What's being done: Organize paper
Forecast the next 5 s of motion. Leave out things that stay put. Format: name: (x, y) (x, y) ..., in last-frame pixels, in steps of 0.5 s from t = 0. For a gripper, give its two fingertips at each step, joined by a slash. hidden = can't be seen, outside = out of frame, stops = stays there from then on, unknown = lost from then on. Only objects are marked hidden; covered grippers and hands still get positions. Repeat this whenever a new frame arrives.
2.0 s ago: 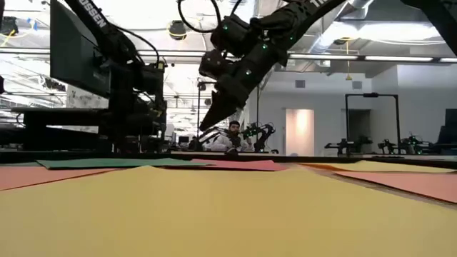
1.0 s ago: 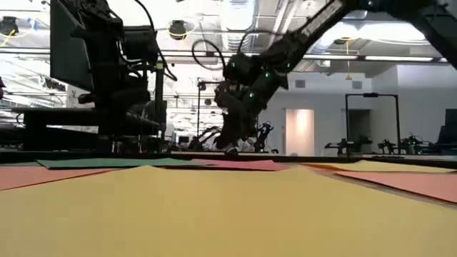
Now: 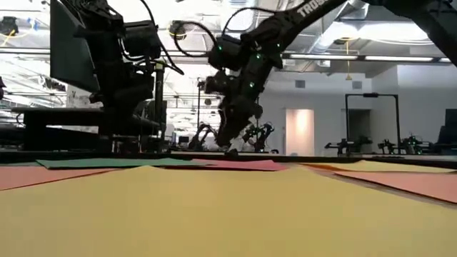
green paper sheet: (118, 163) (119, 163) (120, 163) (128, 163) (138, 163) stops
left gripper: (120, 141)/(115, 141) (111, 149)/(107, 149) (102, 157)/(99, 156) (108, 159)/(105, 159) (119, 158)/(115, 158) (114, 155)/(111, 155) (116, 157)/(112, 157) (113, 157)/(109, 157) (109, 156)/(105, 156) (104, 156)/(101, 156) (103, 156)/(99, 156)
right gripper: (217, 145)/(222, 147) (201, 135)/(207, 138) (185, 124)/(193, 129) (181, 121)/(188, 126) (178, 117)/(183, 121) (221, 146)/(225, 148) (255, 163)/(259, 164) (247, 163)/(250, 164) (228, 160)/(232, 162) (210, 158)/(214, 159) (207, 157)/(211, 158)

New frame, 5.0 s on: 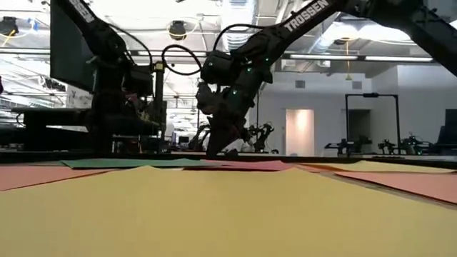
left gripper: (103, 156)/(99, 156) (103, 140)/(98, 140) (86, 136)/(80, 136) (77, 149)/(84, 146) (67, 162)/(88, 156) (73, 163)/(95, 157) (83, 160)/(102, 155) (93, 156)/(106, 151) (85, 160)/(97, 154) (84, 165)/(92, 157) (93, 168)/(106, 159)
right gripper: (207, 157)/(211, 158) (212, 134)/(216, 136) (216, 137)/(219, 139) (214, 137)/(218, 139) stops

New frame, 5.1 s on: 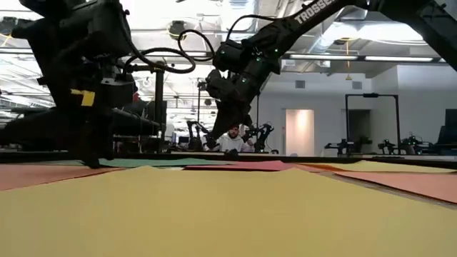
green paper sheet: (146, 162) (146, 162) (144, 160) (140, 158) (135, 153) (129, 147) (123, 141) (124, 138) (131, 138) (132, 142) (134, 145)
left gripper: (95, 168)/(109, 159) (90, 166)/(94, 163) (103, 158)/(105, 155) (107, 155)/(109, 152) (100, 148)/(102, 145) (88, 135)/(90, 132) (75, 123)/(78, 120) (91, 114)/(93, 112) (109, 116)/(111, 114) (111, 123)/(114, 121) (119, 128)/(121, 126)
right gripper: (211, 137)/(215, 139) (211, 137)/(215, 139) (211, 137)/(215, 139) (211, 137)/(215, 139) (207, 134)/(210, 136) (199, 128)/(203, 131) (191, 123)/(195, 127) (198, 128)/(202, 132) (197, 128)/(201, 132) (211, 140)/(215, 142) (200, 144)/(204, 147)

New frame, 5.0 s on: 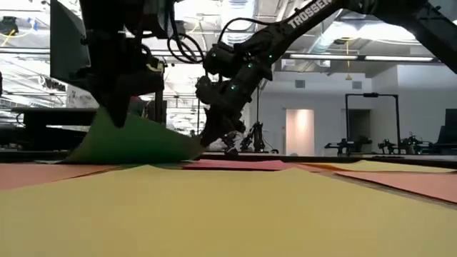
green paper sheet: (134, 145) (130, 148) (126, 151) (123, 154) (126, 154) (128, 155) (130, 155) (133, 155) (133, 155) (131, 155) (129, 155)
left gripper: (119, 128)/(121, 126) (119, 134)/(122, 132) (120, 140)/(122, 137) (122, 145)/(124, 142) (130, 146)/(133, 143) (138, 147)/(141, 144) (145, 148)/(148, 145) (151, 147)/(154, 144) (152, 147)/(155, 145) (150, 149)/(153, 146) (148, 150)/(151, 147)
right gripper: (200, 144)/(204, 147) (200, 145)/(204, 148) (199, 145)/(204, 148) (201, 143)/(205, 146) (211, 131)/(215, 134) (221, 119)/(225, 122) (229, 109)/(233, 113) stops

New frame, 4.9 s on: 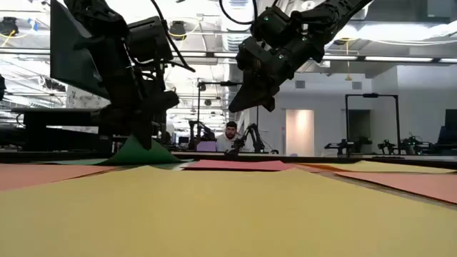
left gripper: (148, 150)/(151, 147) (147, 150)/(150, 147) (145, 149)/(148, 146) (152, 148)/(155, 145) (146, 150)/(149, 147) (149, 149)/(151, 146) (149, 149)/(151, 146) (149, 149)/(151, 146) (149, 151)/(151, 148) (151, 151)/(154, 147) (151, 147)/(160, 145)

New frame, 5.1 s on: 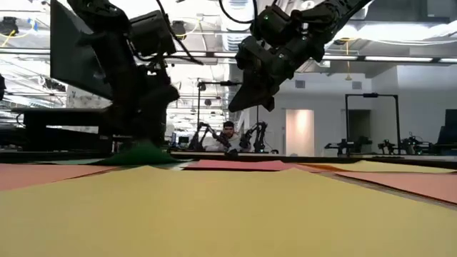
green paper sheet: (131, 156) (127, 158) (124, 161) (123, 161) stops
left gripper: (151, 146)/(161, 145) (144, 147)/(153, 145) (137, 148)/(145, 146) (135, 156)/(141, 154) (138, 168)/(142, 166) (143, 168)/(148, 166) (150, 168)/(154, 166) (156, 165)/(161, 163) (140, 158)/(142, 156) (119, 148)/(117, 147) (106, 143)/(101, 141)
right gripper: (228, 109)/(231, 112) (228, 109)/(231, 112) (228, 109)/(231, 112) (228, 109)/(232, 112) (229, 110)/(233, 114) (229, 110)/(233, 114) (229, 110)/(233, 114) (229, 110)/(233, 114) (215, 116)/(219, 119) (198, 123)/(202, 126) (188, 128)/(192, 131)

